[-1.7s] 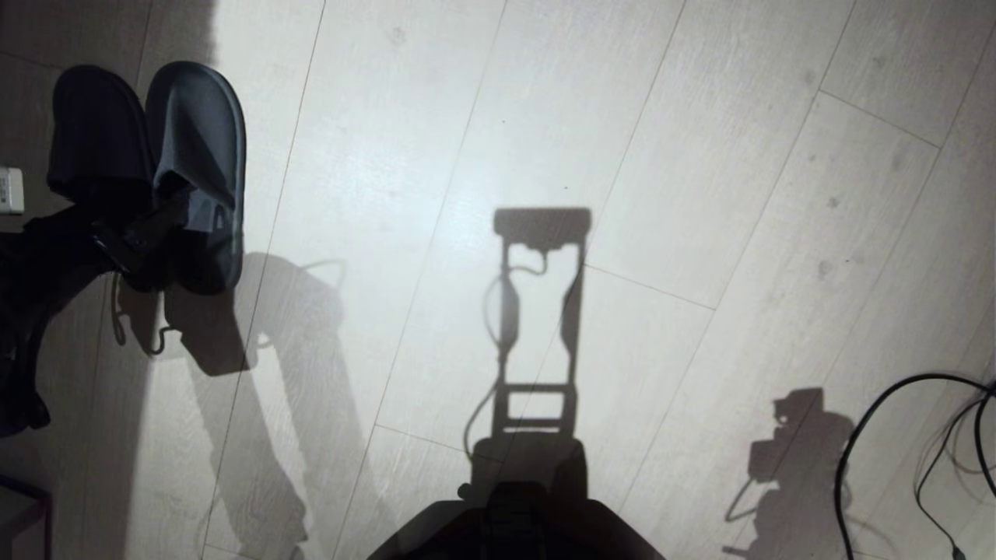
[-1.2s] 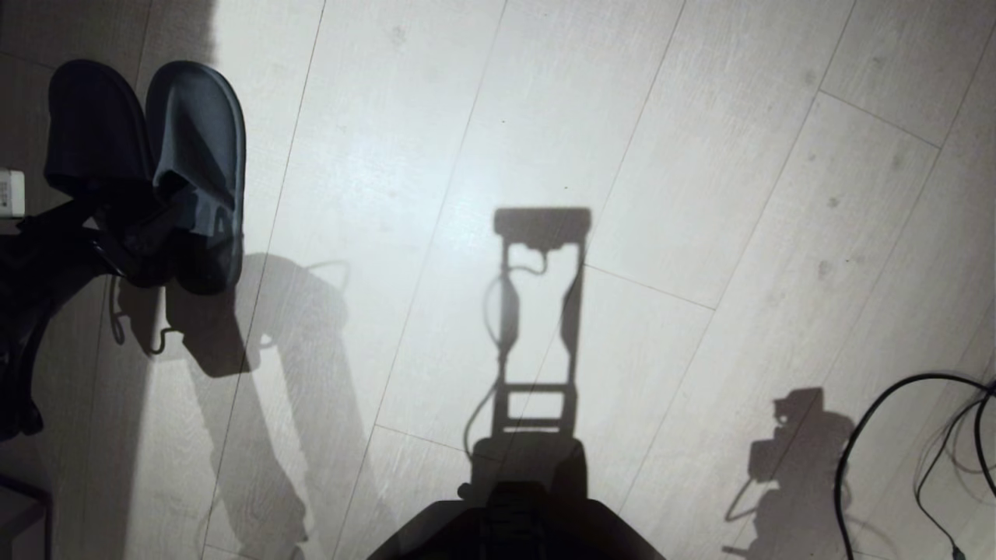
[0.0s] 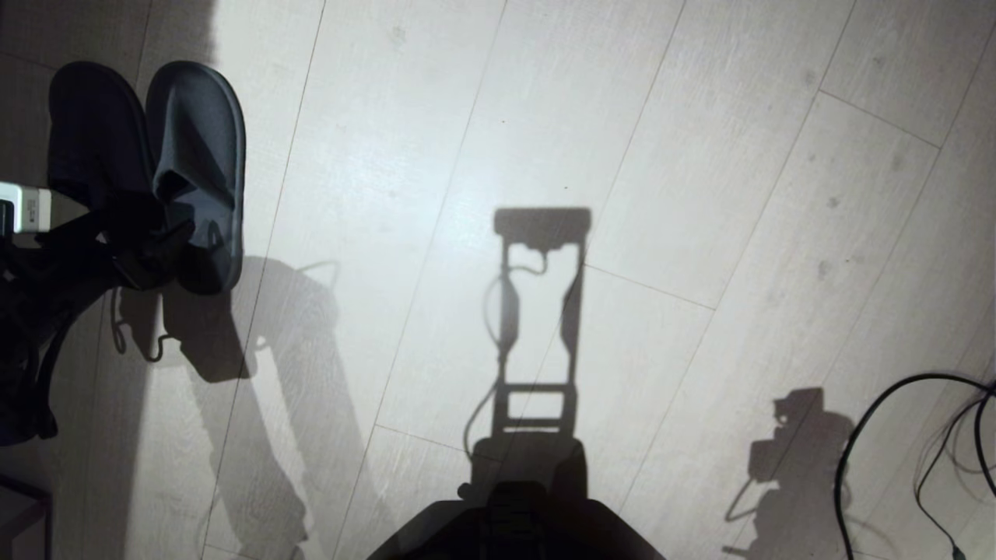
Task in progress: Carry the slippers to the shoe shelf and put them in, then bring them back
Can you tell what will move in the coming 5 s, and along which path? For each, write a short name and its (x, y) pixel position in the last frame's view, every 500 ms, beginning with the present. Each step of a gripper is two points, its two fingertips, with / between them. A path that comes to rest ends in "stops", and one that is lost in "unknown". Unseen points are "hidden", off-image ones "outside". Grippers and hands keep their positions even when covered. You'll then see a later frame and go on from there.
left gripper: (131, 196)/(193, 224) (112, 187)/(187, 208) (75, 169)/(156, 190) (37, 151)/(125, 172) (12, 153)/(102, 173) (24, 209)/(99, 228) (47, 226)/(116, 242) (77, 225)/(142, 237) (103, 217)/(168, 226) (113, 192)/(183, 202) (110, 179)/(184, 196)

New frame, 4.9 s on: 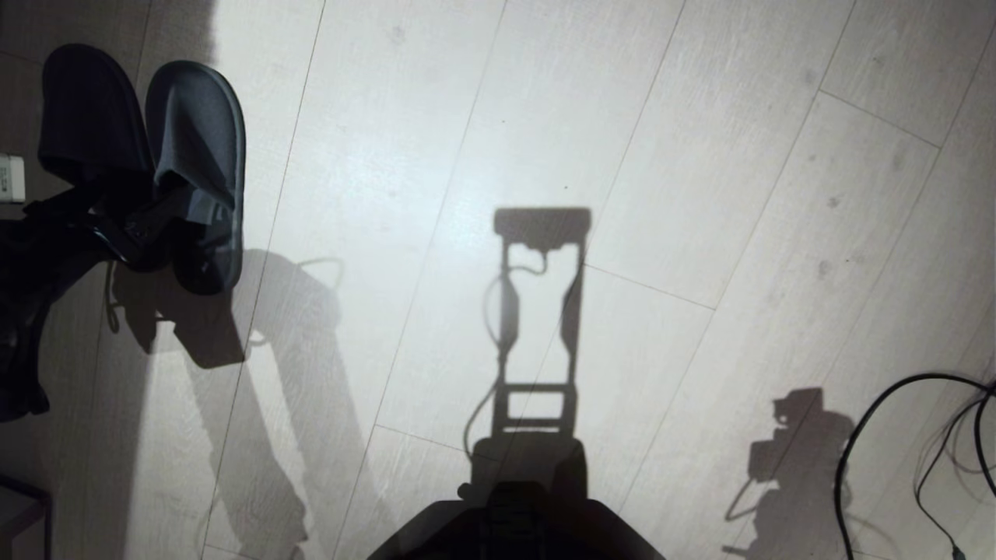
dark grey slipper: (103, 154) (101, 155) (100, 156) (99, 154) (98, 147) (96, 142) (95, 137) (94, 136) (94, 138) (99, 143) (105, 132)
left gripper: (109, 177)/(184, 193) (115, 181)/(187, 201) (123, 184)/(191, 209) (131, 184)/(198, 208) (134, 178)/(199, 200) (133, 174)/(196, 192) (136, 172)/(192, 188) (142, 173)/(187, 189) (147, 178)/(178, 191) (147, 188)/(166, 195) (139, 189)/(152, 195)

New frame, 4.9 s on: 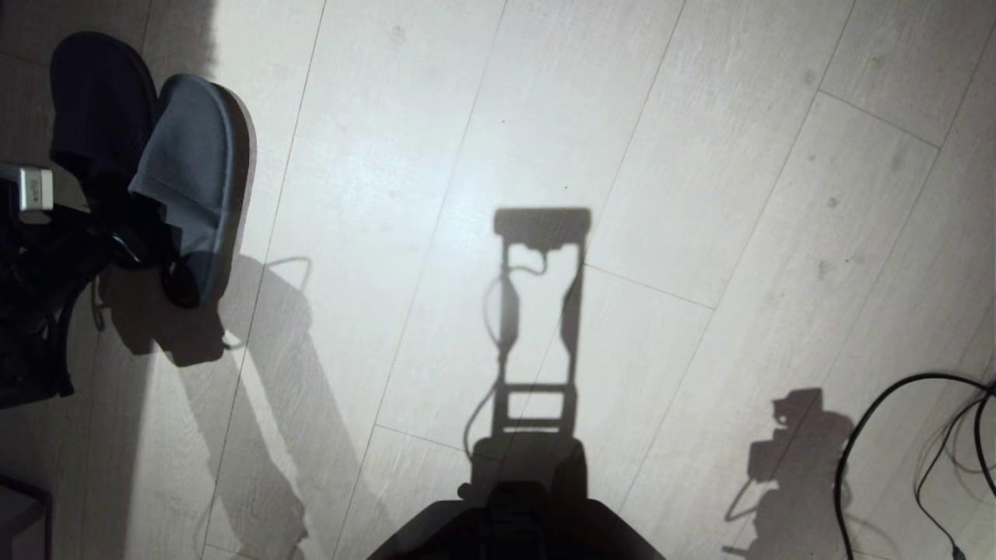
dark grey slipper: (109, 142) (91, 107) (57, 84) (24, 75) (14, 64) (5, 31) hidden hidden hidden hidden (12, 408)
grey slipper: (190, 187) (166, 162) (135, 140) (105, 131) (93, 136) (79, 140) (46, 152) (42, 226) (21, 353) (42, 436) (99, 487)
left gripper: (146, 198)/(159, 204) (119, 165)/(131, 172) (80, 151)/(92, 157) (46, 146)/(58, 153) (33, 152)/(45, 158) (19, 158)/(31, 164) (0, 168)/(9, 174) outside outside outside outside

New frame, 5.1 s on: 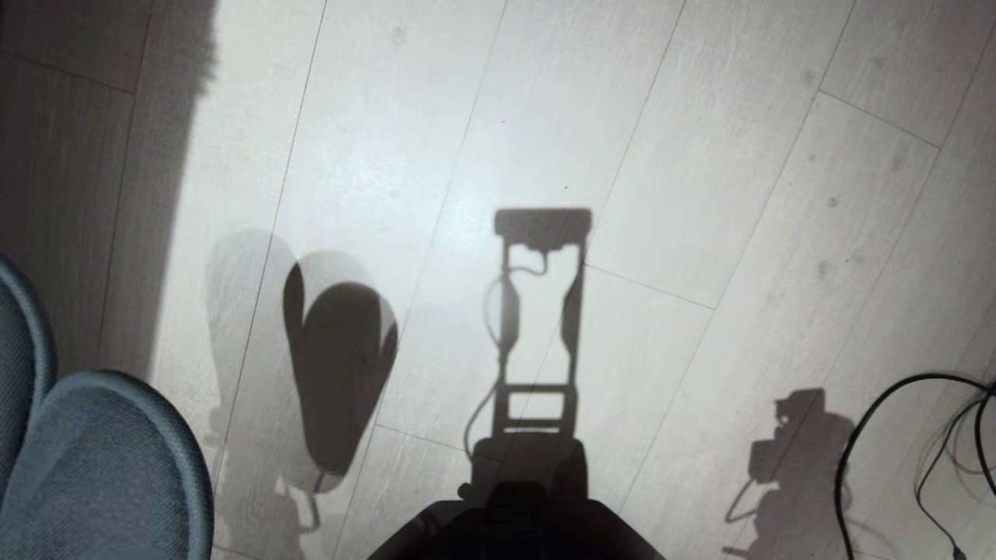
dark grey slipper: (12, 408) (21, 441) (17, 458) (14, 465) (20, 471) (25, 476) stops
grey slipper: (106, 495) (132, 503) (128, 503) (121, 502) (131, 506) (140, 510) (137, 510) stops

